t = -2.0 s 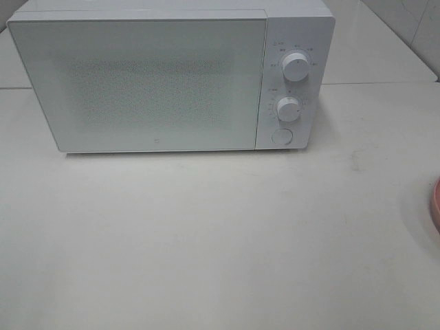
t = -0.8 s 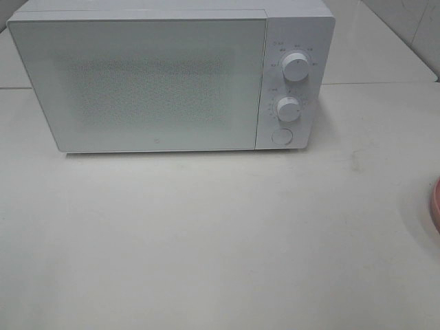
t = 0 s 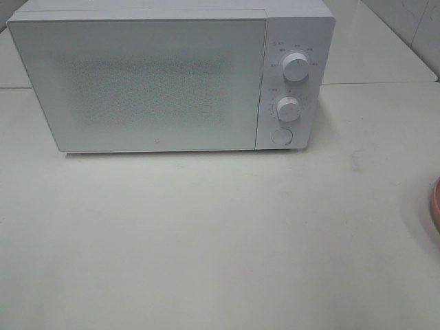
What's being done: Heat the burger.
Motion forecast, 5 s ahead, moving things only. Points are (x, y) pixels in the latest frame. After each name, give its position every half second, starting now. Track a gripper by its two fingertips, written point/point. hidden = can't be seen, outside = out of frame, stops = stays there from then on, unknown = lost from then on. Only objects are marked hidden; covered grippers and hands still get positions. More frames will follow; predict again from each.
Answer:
black robot gripper: outside outside outside outside outside (346, 122)/(353, 122) (303, 144)/(309, 144) (296, 142)/(302, 143) (306, 153)/(309, 159) (315, 155)/(317, 163) (310, 166)/(312, 173)

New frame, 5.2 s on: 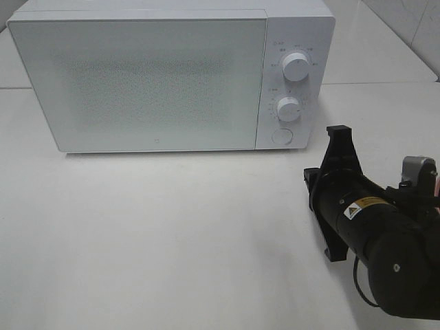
white microwave door: (147, 84) (147, 84) (147, 84) (147, 84) (147, 84) (147, 84) (140, 98) (119, 130) (102, 146) stops
black robot gripper: (307, 171)/(309, 177) (292, 151)/(293, 158) (283, 140)/(284, 146) (280, 136)/(281, 142) (280, 136)/(281, 142) (278, 134)/(279, 140) (277, 133)/(278, 139) (277, 133)/(278, 139) (278, 133)/(279, 140) (278, 137)/(279, 144) (278, 147)/(279, 154)

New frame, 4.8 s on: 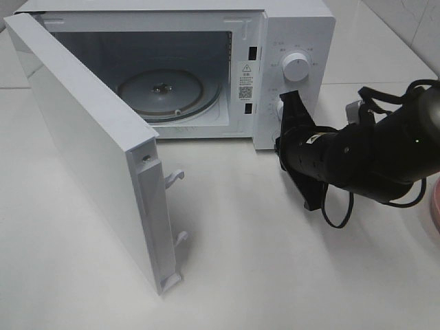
black robot gripper: (278, 140)/(278, 146) (278, 163)/(280, 168) (309, 169)/(311, 178) (354, 187)/(358, 197) outside (423, 177)/(427, 191) (409, 202)/(414, 213) (400, 228)/(422, 223) (397, 228)/(419, 222) (420, 223)/(432, 225) outside

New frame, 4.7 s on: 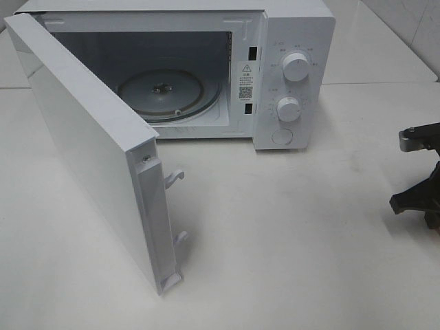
pink plate: (437, 205) hidden hidden hidden hidden hidden (417, 179) (384, 192) (353, 201) (325, 200) (299, 188)
burger: hidden hidden hidden hidden hidden hidden (430, 153) (389, 157) (347, 155) (310, 155) (282, 147)
black robot gripper: (429, 221)/(437, 226) outside outside outside outside outside (433, 217)/(434, 230) (412, 220)/(412, 236) (386, 230)/(385, 246) (360, 230)/(358, 245) (341, 217)/(339, 232)

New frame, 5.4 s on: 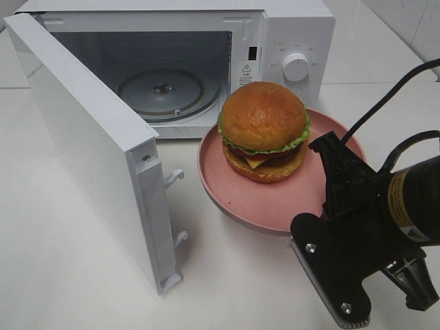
pink plate: (281, 171) (281, 171) (280, 172) (250, 154) (224, 147) (198, 140) (183, 135) (171, 123) (162, 109) (159, 102) (160, 95)
burger: (264, 131) (264, 134) (263, 137) (237, 119) (211, 113) (185, 109) (172, 109) (161, 99) (151, 82) (145, 75) (152, 68)
black robot gripper: (331, 198)/(329, 212) (337, 194)/(335, 208) (344, 190)/(341, 204) (311, 169)/(309, 183) (278, 161)/(276, 174) (242, 149)/(241, 162) (215, 141)/(214, 153) (199, 130)/(198, 141) (187, 118)/(186, 129) (176, 111)/(175, 121) (172, 105)/(172, 115)

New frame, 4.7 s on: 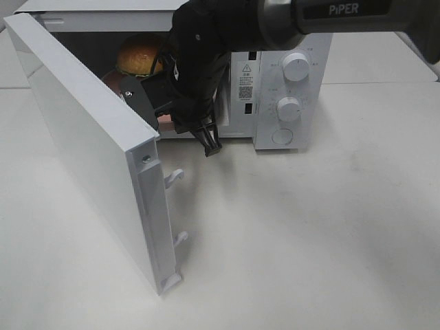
burger: (146, 67) (156, 68) (160, 68) stops
black robot gripper: (171, 105)/(170, 115) (173, 105)/(172, 115) (175, 102)/(175, 117) (176, 98)/(177, 120) (181, 94)/(183, 126) (192, 93)/(193, 137) (211, 88)/(212, 143) (254, 87)/(252, 141) (313, 108)/(299, 158) (373, 133)/(357, 177) outside

